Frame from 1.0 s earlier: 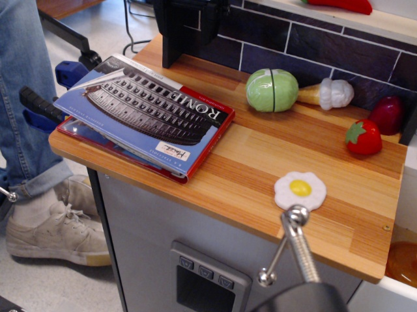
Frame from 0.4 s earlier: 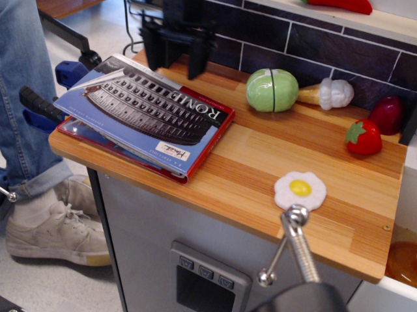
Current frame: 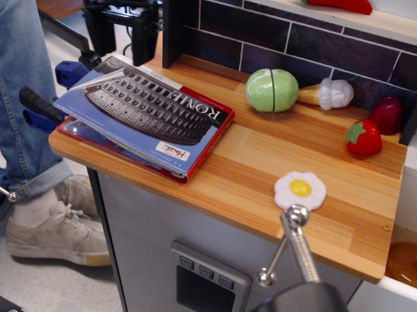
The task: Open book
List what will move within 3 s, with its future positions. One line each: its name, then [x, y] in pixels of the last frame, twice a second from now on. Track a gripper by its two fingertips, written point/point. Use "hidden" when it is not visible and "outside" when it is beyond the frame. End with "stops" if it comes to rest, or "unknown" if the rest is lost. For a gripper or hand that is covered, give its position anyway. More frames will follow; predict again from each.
blue and red Rome book: [145, 116] [145, 116] [145, 116] [145, 117] [145, 115] [151, 108] [164, 107]
black robot gripper: [104, 56]/[141, 64] [63, 67]/[98, 78] [54, 77]/[88, 89] [62, 93]/[96, 104] [64, 92]/[99, 103] [100, 50]/[141, 57] [203, 18]/[251, 16]

